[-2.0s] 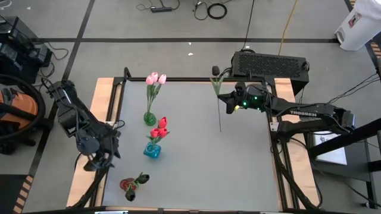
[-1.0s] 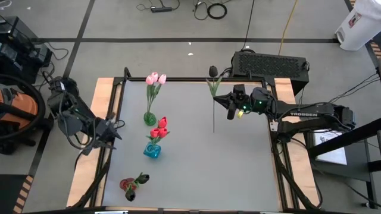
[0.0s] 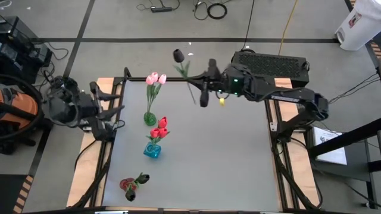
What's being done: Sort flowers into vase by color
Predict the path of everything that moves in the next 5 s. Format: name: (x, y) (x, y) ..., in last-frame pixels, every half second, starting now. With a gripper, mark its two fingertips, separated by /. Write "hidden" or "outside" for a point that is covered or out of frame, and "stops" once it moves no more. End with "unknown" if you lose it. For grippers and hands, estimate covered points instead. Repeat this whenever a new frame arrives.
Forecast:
black tulip with green stem: (185, 74) (171, 71) (158, 76) (157, 77) (157, 81) (157, 82) (157, 82) (157, 82) (141, 84) (126, 87) (113, 91)
robot's left gripper: (123, 98)/(125, 108) (120, 93)/(123, 104) (115, 87)/(118, 99) (124, 88)/(128, 100) (146, 82)/(151, 93) (157, 77)/(161, 88) (160, 78)/(163, 87) (161, 82)/(162, 83) (161, 84)/(162, 85) (141, 85)/(141, 85) (117, 93)/(118, 94)
robot's right gripper: (187, 79)/(187, 79) (174, 78)/(174, 78) (162, 82)/(162, 82) (161, 82)/(161, 82) (161, 86)/(161, 86) (161, 87)/(161, 87) (161, 87)/(161, 87) (161, 87)/(161, 87) (161, 89)/(161, 85) (163, 92)/(163, 86) (164, 93)/(164, 87)

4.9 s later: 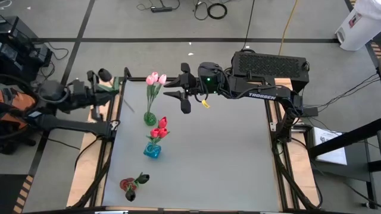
black tulip with green stem: (114, 89) (112, 103) (109, 117) (107, 131) (106, 134) (108, 134) (111, 133) (111, 139) (111, 152) (115, 160) (115, 167)
robot's left gripper: (121, 90)/(121, 90) (112, 114)/(111, 115) (112, 128)/(112, 129) (117, 139)/(116, 139) (108, 137)/(108, 137) (105, 135)/(104, 135) (104, 134)/(104, 135) (122, 144)/(121, 144) (114, 154)/(114, 154) (117, 170)/(117, 170) (118, 176)/(117, 176)
robot's right gripper: (164, 93)/(164, 87) (166, 89)/(167, 83) (171, 88)/(172, 83) (177, 90)/(178, 85) (180, 87)/(181, 82) (192, 91)/(193, 86) (212, 102)/(213, 97) (214, 106)/(215, 102) stops

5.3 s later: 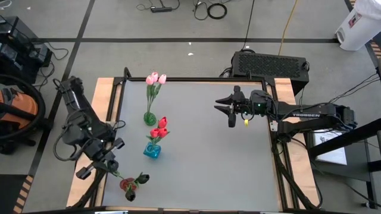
black tulip with green stem: (115, 171) (117, 172) (119, 174) (122, 176) (124, 177) (130, 180) stops
robot's left gripper: (117, 176)/(117, 177) (119, 175)/(118, 176) (119, 177)/(119, 178) (123, 180)/(122, 181) (124, 182)/(124, 182) (128, 177)/(124, 182) (124, 179)/(119, 184) (127, 162)/(123, 168) (131, 134)/(130, 140) (126, 115)/(126, 120) (124, 117)/(123, 122)

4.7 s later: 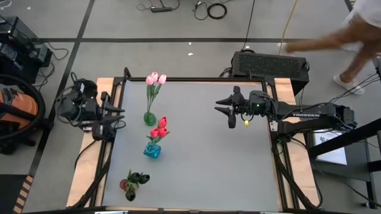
robot's left gripper: (125, 112)/(125, 117) (124, 120)/(122, 126) (121, 120)/(119, 126) (126, 144)/(123, 149) (132, 149)/(129, 154) (136, 150)/(133, 155) stops
robot's right gripper: (214, 108)/(215, 103) (215, 109)/(216, 104) (219, 114)/(220, 109) (220, 115)/(221, 111) (220, 115)/(221, 111) (222, 117)/(223, 113) (227, 121)/(229, 118) stops

